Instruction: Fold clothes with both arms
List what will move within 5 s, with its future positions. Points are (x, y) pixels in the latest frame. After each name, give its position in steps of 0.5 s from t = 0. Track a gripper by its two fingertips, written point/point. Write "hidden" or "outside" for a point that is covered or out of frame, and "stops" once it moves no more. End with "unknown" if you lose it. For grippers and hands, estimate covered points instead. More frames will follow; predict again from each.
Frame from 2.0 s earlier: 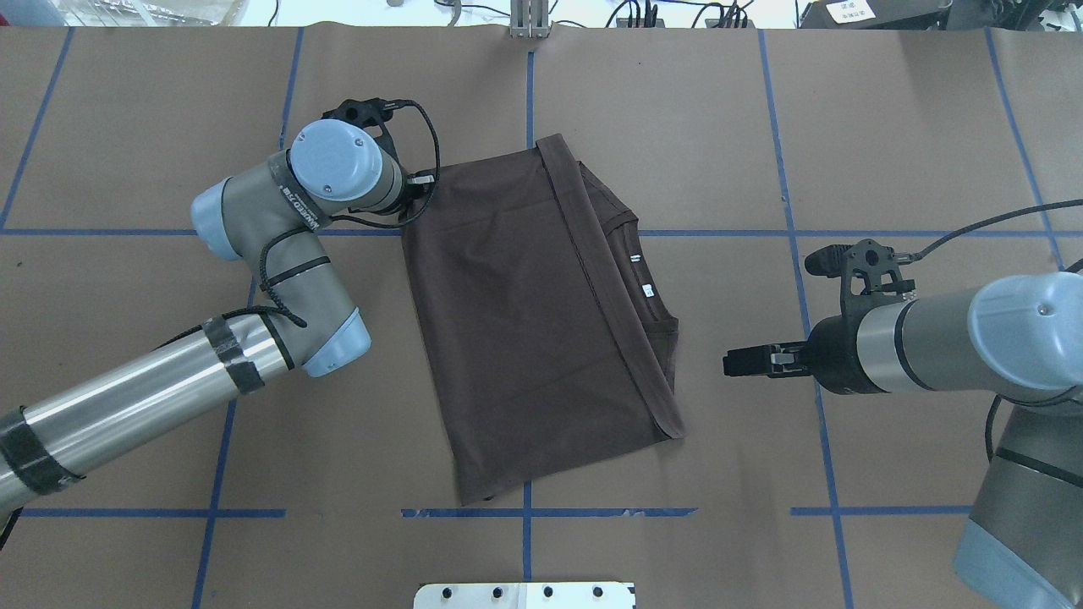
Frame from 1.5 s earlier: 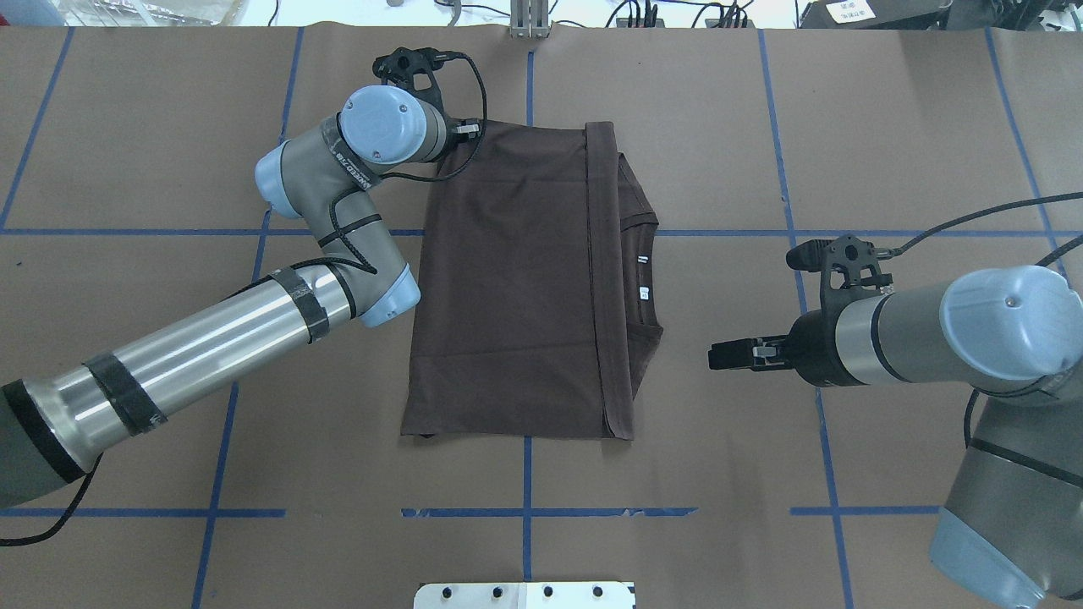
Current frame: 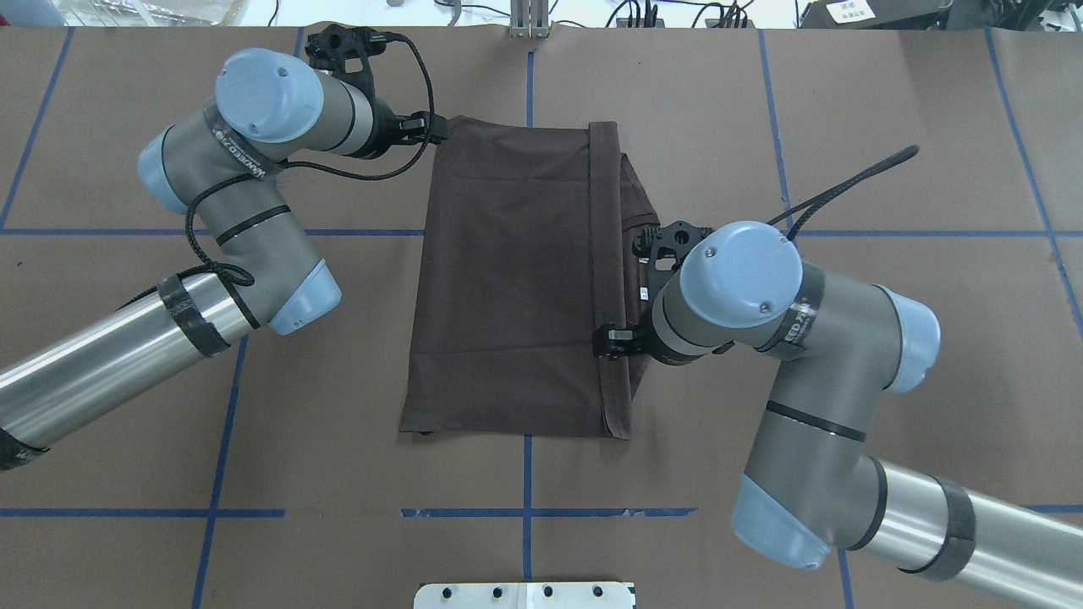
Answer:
robot's left gripper: (377, 143)/(435, 137) (379, 157)/(437, 151) (380, 159)/(438, 153) (380, 159)/(438, 153) (381, 159)/(439, 153) (382, 161)/(440, 155) (382, 162)/(440, 156) (385, 161)/(443, 155) stops
robot's right gripper: (614, 354)/(682, 352) (586, 386)/(651, 381) (592, 403)/(655, 397) (603, 408)/(665, 401) (612, 402)/(675, 395) (611, 400)/(674, 392) (614, 400)/(678, 393) (625, 392)/(688, 385) (651, 379)/(715, 372) (703, 358)/(769, 348) (647, 308)/(712, 297)

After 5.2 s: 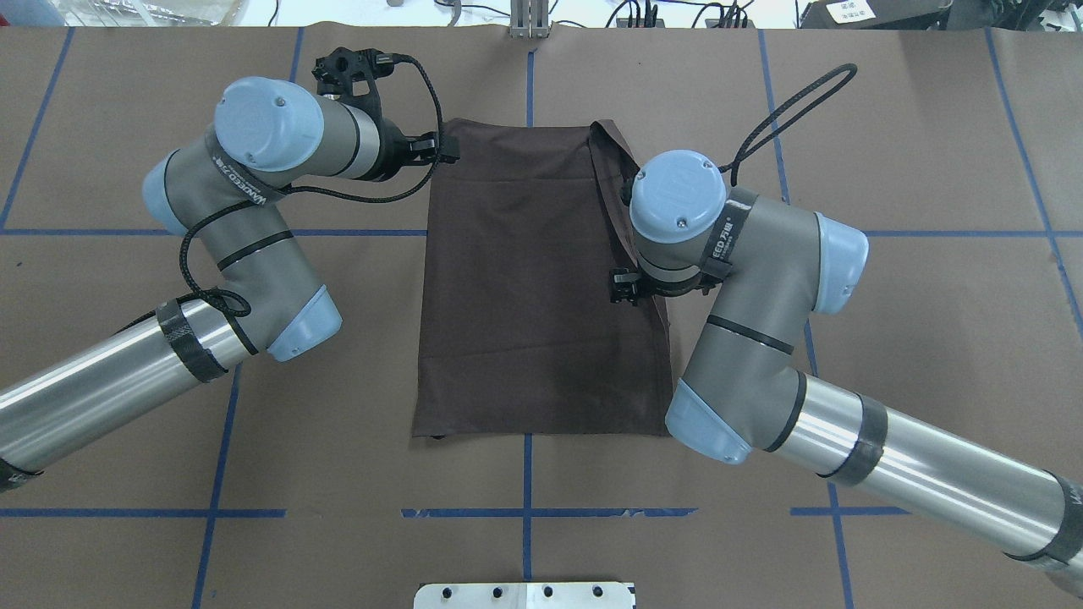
robot's left gripper: (392, 162)/(449, 155) (398, 150)/(457, 142) (387, 153)/(446, 146) (387, 152)/(446, 146) (387, 151)/(447, 144) (389, 152)/(449, 145) (392, 151)/(452, 144) (392, 152)/(452, 144) (391, 225)/(448, 207) (379, 343)/(436, 319) (403, 428)/(461, 402)
robot's right gripper: (627, 289)/(689, 278) (631, 253)/(690, 239) (623, 249)/(681, 235) (622, 251)/(679, 237) (623, 254)/(679, 239) (632, 250)/(689, 235) (672, 234)/(729, 217) (652, 206)/(711, 191) (626, 226)/(690, 220) (630, 281)/(698, 283) (631, 289)/(700, 292)

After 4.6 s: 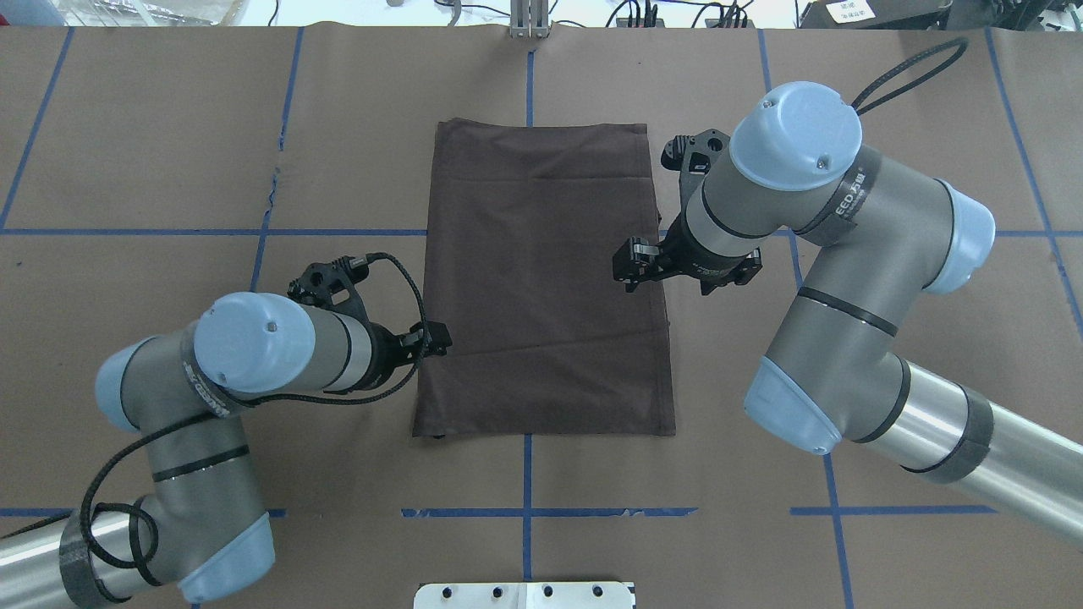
robot's left gripper: (383, 374)/(441, 348) (406, 436)/(465, 409) (408, 436)/(460, 412) (416, 429)/(449, 414) (432, 417)/(433, 417) (431, 410)/(433, 410) (431, 407)/(433, 406) (431, 406)/(432, 405) stops
robot's right gripper: (631, 286)/(699, 288) (631, 290)/(700, 292) (630, 290)/(699, 293) (630, 291)/(699, 293) (633, 292)/(702, 294) (622, 319)/(689, 334) (601, 363)/(659, 395) (610, 386)/(664, 422) (614, 391)/(668, 427) (614, 396)/(668, 431) (619, 402)/(659, 428)

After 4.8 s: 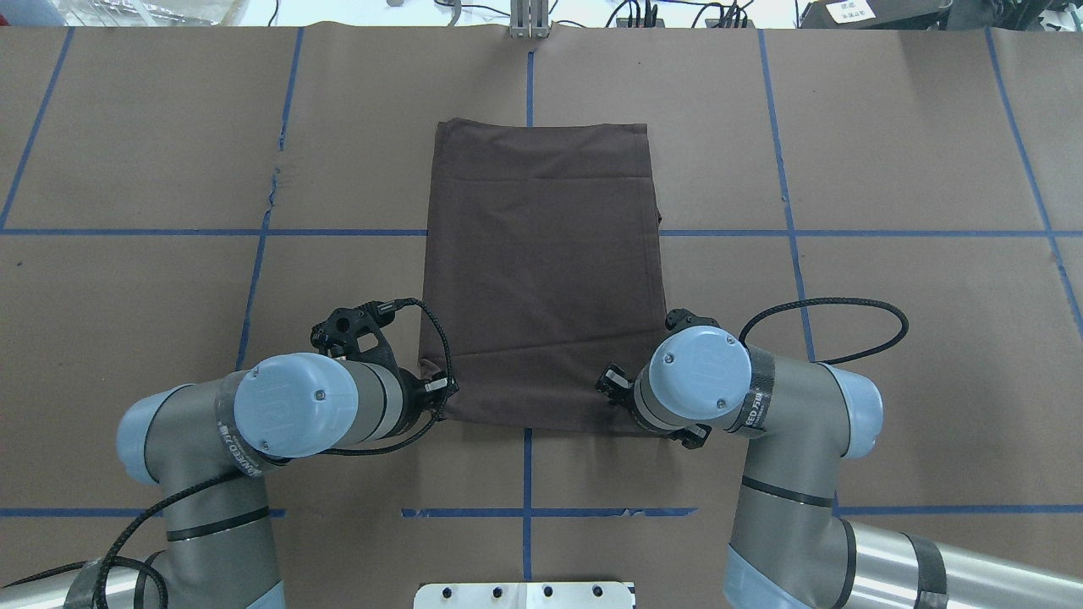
dark brown T-shirt: (543, 279) (543, 279) (545, 279) (547, 278) (548, 296) (547, 337) (542, 355) (540, 302) (541, 287) stops
robot's left gripper: (429, 399)/(431, 398) (429, 398)/(431, 398) (428, 397)/(430, 397) (429, 397)/(430, 396) (433, 399)/(434, 398) (434, 465)/(436, 464) (437, 483)/(439, 483) (438, 339)/(440, 338) (416, 250)/(425, 246) (377, 183)/(432, 164) (309, 144)/(370, 134)
robot's right gripper: (616, 399)/(665, 431) (619, 403)/(658, 428) (620, 403)/(647, 421) (628, 405)/(633, 408) (619, 396)/(623, 399) (635, 433)/(640, 437) (631, 432)/(636, 435) (624, 305)/(628, 308) (607, 235)/(612, 238) (598, 163)/(647, 184) (674, 132)/(732, 152)

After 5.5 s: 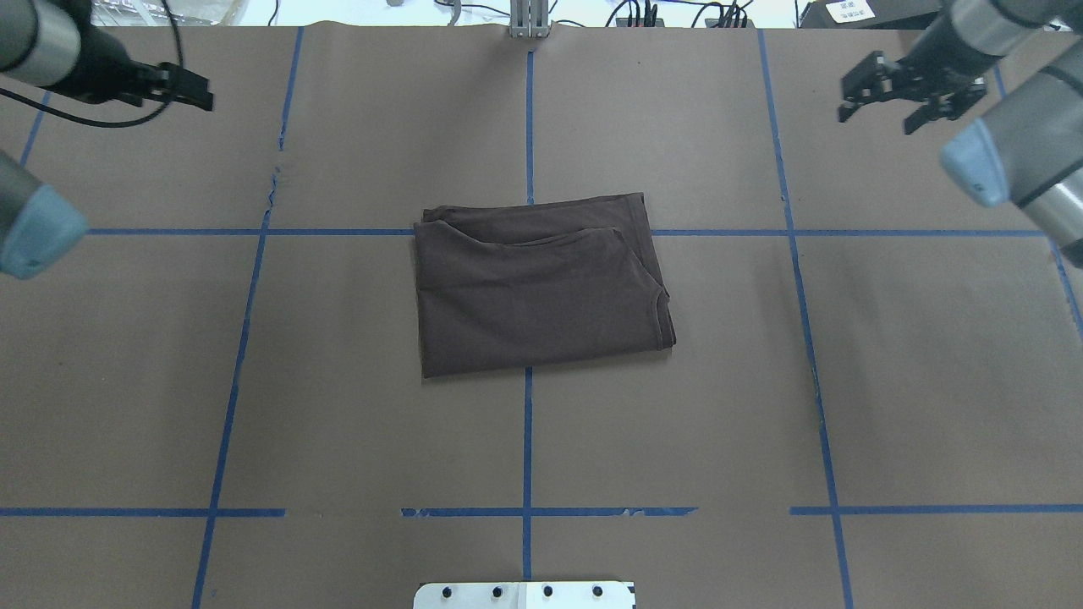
robot's left gripper: (88, 88)/(156, 96) outside/(74, 82) outside outside outside outside outside outside outside outside outside
robot's right gripper: (898, 121)/(958, 130) (1047, 167)/outside outside outside outside outside outside outside stops

